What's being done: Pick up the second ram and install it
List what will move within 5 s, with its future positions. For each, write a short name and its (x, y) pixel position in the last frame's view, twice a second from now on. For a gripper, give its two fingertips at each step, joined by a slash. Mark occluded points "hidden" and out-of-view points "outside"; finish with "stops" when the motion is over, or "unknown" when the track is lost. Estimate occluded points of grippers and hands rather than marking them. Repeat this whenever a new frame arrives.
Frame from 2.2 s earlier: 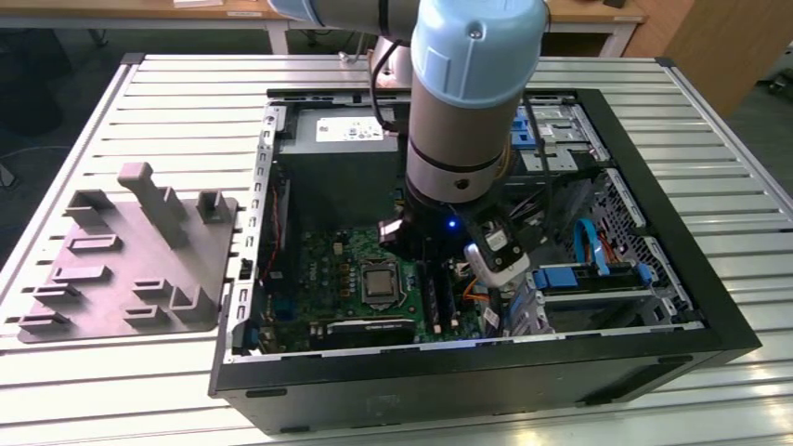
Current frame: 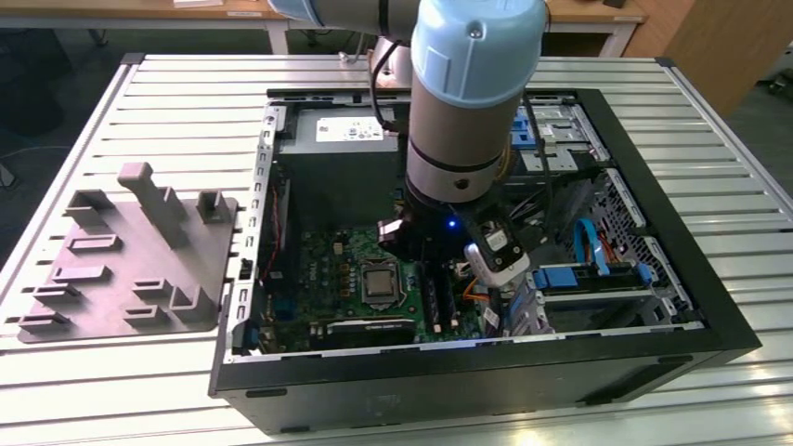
gripper: (437, 274)/(430, 274) (438, 268)/(431, 269) (440, 263)/(432, 264) (440, 261)/(432, 262) (440, 261)/(433, 261) (440, 261)/(433, 261) (439, 260)/(434, 261) (437, 260)/(437, 260) (437, 260)/(436, 260) (435, 253)/(435, 253) (434, 244)/(434, 244)

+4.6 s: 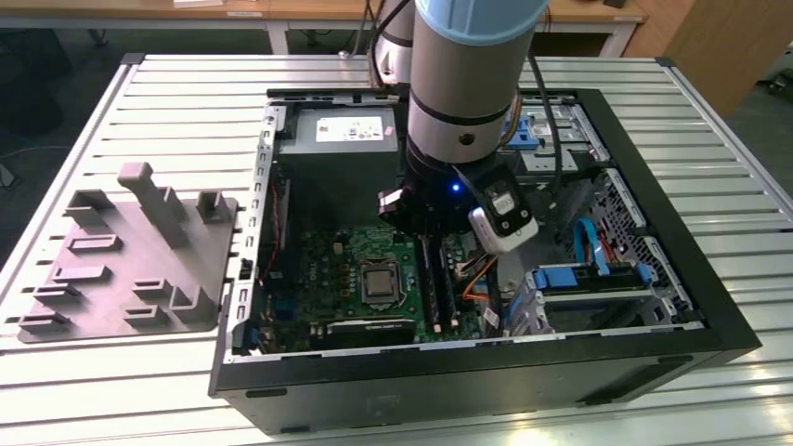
gripper: (435, 251)/(435, 251) (434, 243)/(434, 243) (433, 238)/(433, 238) (432, 235)/(432, 235) stops

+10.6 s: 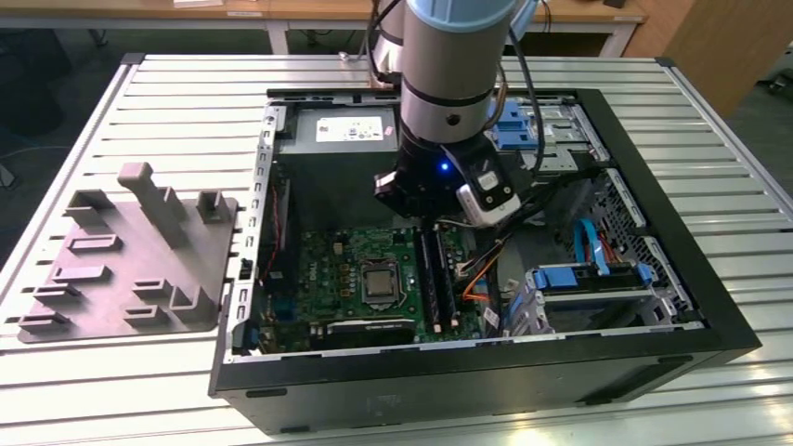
gripper: (428, 232)/(428, 232) (429, 239)/(429, 239) (431, 246)/(430, 246) (432, 253)/(432, 253) (433, 259)/(433, 259) (433, 264)/(433, 264) (434, 267)/(434, 267) (435, 276)/(435, 276) (436, 281)/(436, 281) (437, 287)/(437, 287) (438, 290)/(437, 290)

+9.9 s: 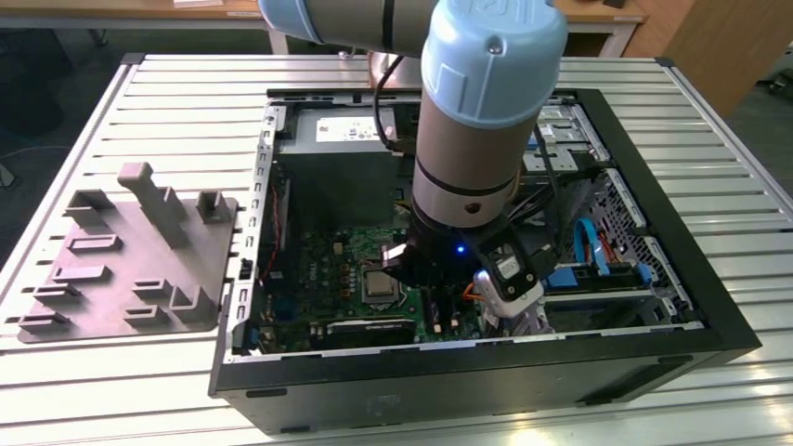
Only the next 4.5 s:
gripper: (438, 300)/(437, 300) (437, 300)/(437, 300) (437, 301)/(437, 301) (437, 301)/(437, 301) (437, 301)/(437, 302) (438, 298)/(438, 298) (440, 292)/(440, 292) (442, 284)/(442, 284) stops

